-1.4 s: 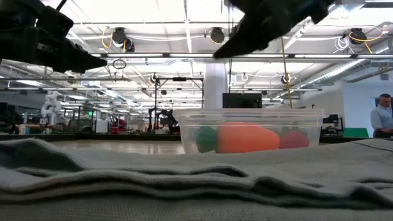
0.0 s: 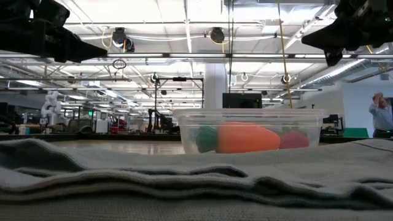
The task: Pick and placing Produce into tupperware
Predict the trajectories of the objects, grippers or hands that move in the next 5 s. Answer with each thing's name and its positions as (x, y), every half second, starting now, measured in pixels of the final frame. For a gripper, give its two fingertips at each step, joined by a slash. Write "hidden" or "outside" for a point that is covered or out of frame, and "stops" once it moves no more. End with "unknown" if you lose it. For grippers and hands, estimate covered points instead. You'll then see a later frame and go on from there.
robot's left gripper: (107, 54)/(107, 54) (99, 52)/(99, 52) (93, 52)/(93, 52) (91, 47)/(91, 47) (90, 43)/(90, 43) stops
robot's right gripper: (302, 41)/(302, 41) (305, 45)/(305, 45) (310, 41)/(310, 41) (308, 47)/(308, 47) stops

